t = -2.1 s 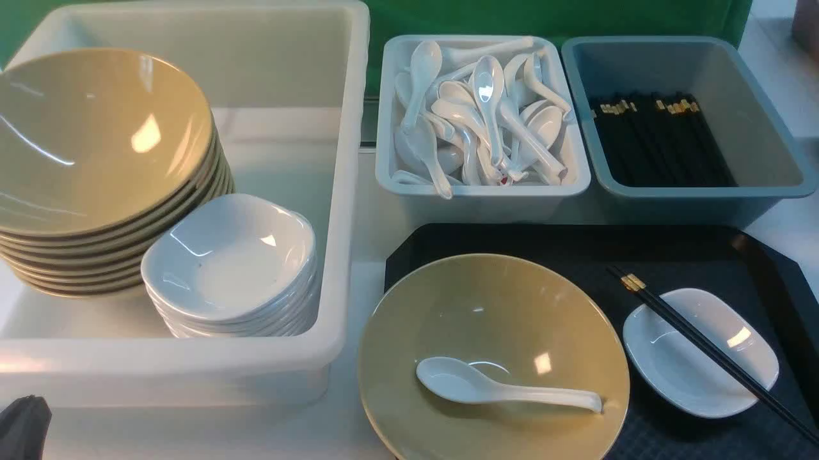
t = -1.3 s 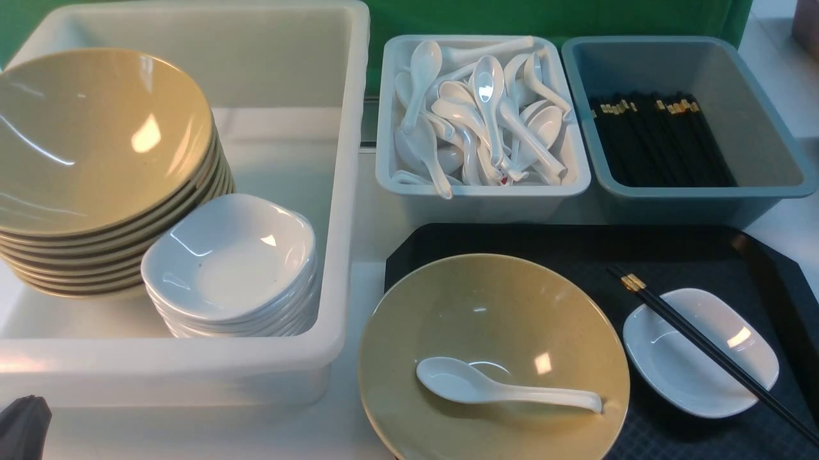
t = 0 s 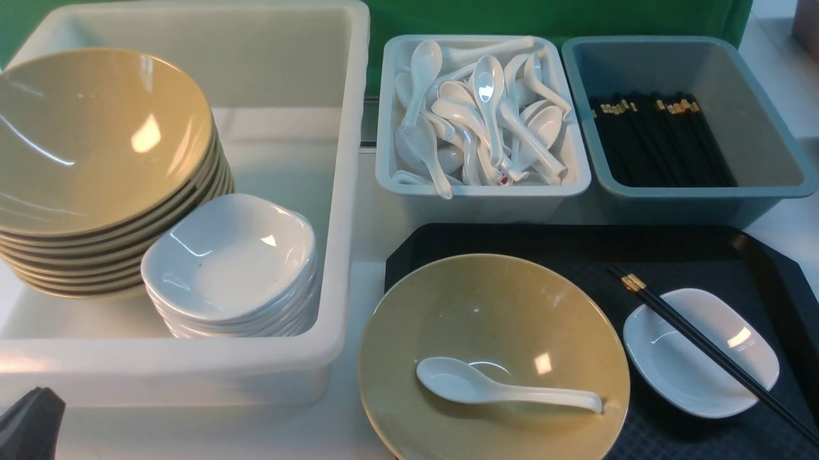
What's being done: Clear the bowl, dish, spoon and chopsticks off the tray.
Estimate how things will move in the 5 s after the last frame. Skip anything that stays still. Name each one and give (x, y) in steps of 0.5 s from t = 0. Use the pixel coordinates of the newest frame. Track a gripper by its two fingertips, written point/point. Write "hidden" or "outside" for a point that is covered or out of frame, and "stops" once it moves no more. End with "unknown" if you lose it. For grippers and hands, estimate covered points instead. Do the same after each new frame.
black chopsticks: (715, 356) (715, 356) (715, 356) (715, 356) (715, 356) (719, 345) (718, 158) (677, 88) (666, 131) (665, 143) (665, 143)
white soup spoon: (499, 387) (499, 387) (499, 387) (499, 387) (499, 387) (499, 387) (499, 387) (499, 387) (499, 387) (499, 387) (499, 357)
robot's left gripper: (45, 405)/(45, 405) (75, 376)/(75, 376) (13, 274)/(13, 274) (152, 343)/(152, 343) (339, 374)/(339, 374) (390, 360)/(390, 360) (391, 359)/(391, 359) (399, 373)/(399, 373) (305, 380)/(305, 380) (195, 412)/(195, 412) outside
robot's right gripper: outside outside outside (801, 293)/(804, 291) (714, 331)/(741, 305) (698, 350)/(708, 340) (698, 173)/(711, 166) (662, 30)/(677, 30) (674, 105)/(727, 89) (542, 290)/(560, 241) (509, 438)/(513, 386)

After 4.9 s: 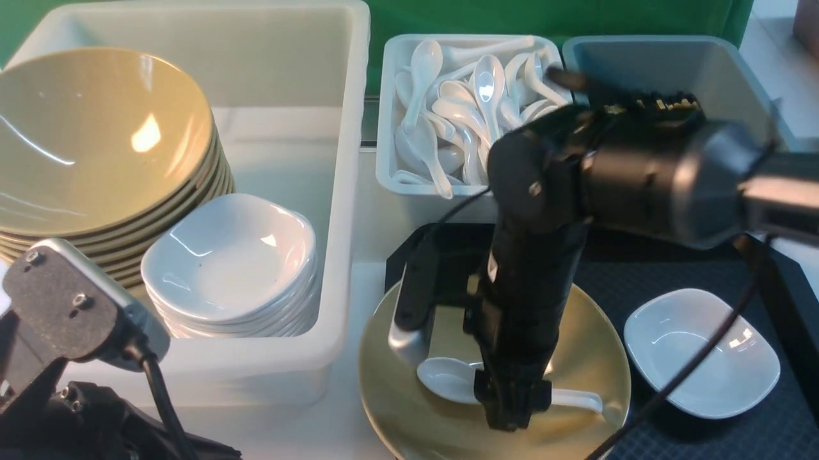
white soup spoon: (499, 387) (501, 238) (502, 88) (504, 43) (505, 69) (507, 95) stops
large tan bowl: (494, 363) (494, 363) (494, 363) (494, 363) (494, 363) (494, 363) (494, 363) (526, 297) (373, 230) (173, 166) (77, 132)
robot's left gripper: outside outside (233, 438)/(233, 438) (250, 423)/(250, 423) (356, 273)/(356, 273) (416, 253)/(420, 255) (430, 274)/(457, 303) (461, 239)/(463, 241) (12, 5)/(14, 5) outside outside
robot's right gripper: (503, 423)/(508, 370) (513, 386)/(515, 369) (485, 54)/(500, 45) (473, 28)/(525, 10) (556, 41)/(588, 15) (809, 217)/outside outside outside (735, 225)/(751, 196) (698, 225)/(712, 196) (687, 206)/(702, 177)

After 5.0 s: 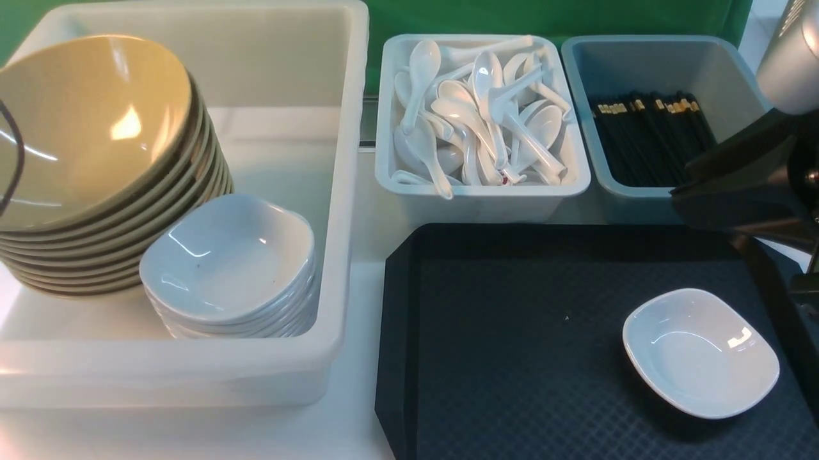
small white dish: (701, 353) (701, 353) (701, 353) (701, 353) (664, 322) (465, 146) (210, 217) (222, 243) (227, 253) stops
robot's left gripper: outside outside (500, 192)/(556, 217) (623, 319)/(669, 344) (648, 309)/(649, 310) (364, 102)/(365, 103) (140, 215)/(141, 215) (154, 228)/(182, 233) (80, 152)/(143, 164) outside outside
robot's right gripper: (687, 206)/(702, 177) (697, 207)/(712, 178) outside outside outside (703, 276)/(705, 270) (537, 301)/(539, 295) (546, 323)/(548, 317) (549, 319)/(550, 312) (637, 248)/(640, 242) (763, 249)/(767, 241)

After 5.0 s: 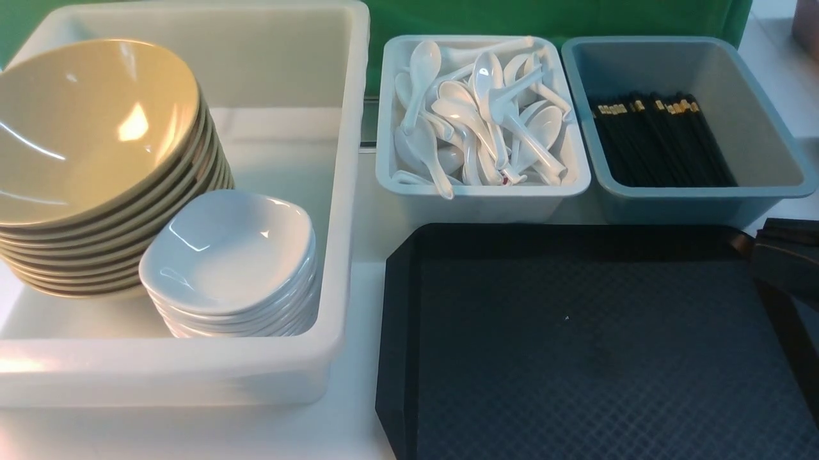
robot's left gripper: outside outside outside outside outside outside outside (20, 394)/(20, 394) (35, 412)/(35, 412) stops
robot's right gripper: (763, 249)/(767, 241) (758, 259)/(763, 248) outside outside outside stops

